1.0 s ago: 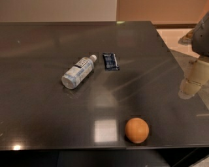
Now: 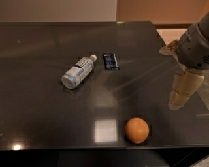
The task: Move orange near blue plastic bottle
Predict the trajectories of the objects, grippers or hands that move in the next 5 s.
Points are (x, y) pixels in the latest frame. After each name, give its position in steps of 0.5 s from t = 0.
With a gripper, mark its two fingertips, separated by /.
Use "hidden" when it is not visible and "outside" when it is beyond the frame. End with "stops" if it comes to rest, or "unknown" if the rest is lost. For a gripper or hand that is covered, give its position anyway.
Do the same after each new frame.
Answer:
orange: (137, 130) (137, 130) (137, 130) (137, 130) (136, 128) (135, 123) (134, 119) (124, 94) (112, 77) (102, 74) (94, 76)
robot gripper with beige fingers: (160, 52)/(172, 108) (144, 66)/(167, 126) (130, 82)/(161, 144) (123, 94)/(159, 156) (121, 100)/(152, 153) (122, 104)/(144, 143) (122, 109)/(136, 133) (115, 84)/(124, 105) (106, 68)/(110, 86) (97, 66)/(100, 83) (91, 67)/(92, 84)

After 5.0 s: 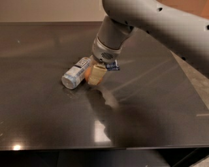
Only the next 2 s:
orange: (94, 76) (92, 80) (90, 83) stops
robot gripper with beige fingers: (91, 67)/(92, 84) (90, 71)/(90, 88) (89, 73)/(88, 91) (89, 72)/(88, 93) (89, 68)/(88, 97)

